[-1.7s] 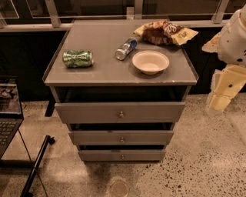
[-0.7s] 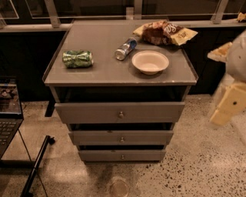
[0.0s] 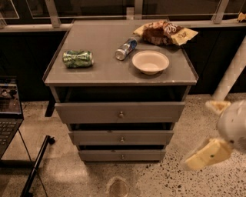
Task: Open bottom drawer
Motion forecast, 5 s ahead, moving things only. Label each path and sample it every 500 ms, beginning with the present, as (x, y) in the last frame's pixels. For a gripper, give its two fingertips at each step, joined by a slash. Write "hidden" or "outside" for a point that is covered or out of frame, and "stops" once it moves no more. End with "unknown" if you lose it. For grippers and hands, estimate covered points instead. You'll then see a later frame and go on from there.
robot gripper: (206, 104)/(184, 166) (186, 132)/(162, 176) (174, 144)/(152, 174) (167, 148)/(151, 166) (159, 154)/(156, 158) (160, 154)/(157, 158) (160, 155)/(158, 157) (160, 155)/(157, 157) (156, 156)/(154, 157) (155, 158)/(153, 159) (153, 160)/(150, 162)

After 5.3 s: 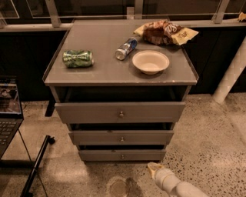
robot gripper: (150, 163)/(148, 164) (149, 164)/(147, 165) (146, 161)/(144, 162) (142, 155)/(140, 156) (141, 154)/(138, 155) (145, 150)/(142, 151) (150, 146)/(147, 147) (151, 145)/(149, 146) (152, 145)/(149, 146) (151, 147)/(149, 148) (151, 148)/(149, 149)

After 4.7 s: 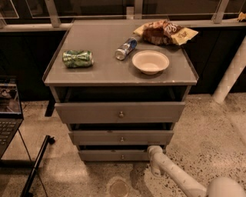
gray bottom drawer: (122, 153) (122, 154) (122, 154) (122, 155) (122, 156) (122, 156) (122, 158) (122, 159) (122, 159) stops
robot gripper: (151, 147)/(148, 148) (151, 149)/(149, 150) (152, 149)/(150, 151) (153, 150)/(151, 152) (154, 151)/(152, 153) (154, 152)/(153, 154) (155, 155)/(154, 156) (156, 157)/(155, 159) (156, 157)/(154, 159) (155, 158)/(154, 160) (156, 160)/(154, 162)

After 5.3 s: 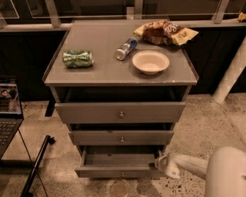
gray bottom drawer: (122, 162) (122, 163) (122, 164) (122, 165) (122, 165) (122, 166) (122, 167) (122, 168) (121, 169) (122, 172) (123, 175)
robot gripper: (156, 162)/(155, 164) (156, 164)/(155, 166) (157, 165)/(155, 168) (157, 167)/(155, 169) (156, 167)/(155, 169) (156, 169)/(155, 171) (156, 170)/(155, 173) (157, 172)/(155, 174) (155, 174)/(154, 177) (155, 178)/(154, 181) (155, 184)/(153, 186)

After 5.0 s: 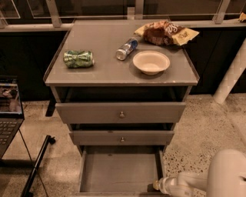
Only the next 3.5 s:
robot gripper: (155, 184)/(153, 186) (155, 187)/(153, 189) (155, 190)/(153, 192) (155, 192)/(153, 194) (155, 192)/(153, 194) (163, 186)/(149, 190) (177, 180)/(145, 186) (178, 177)/(144, 184)

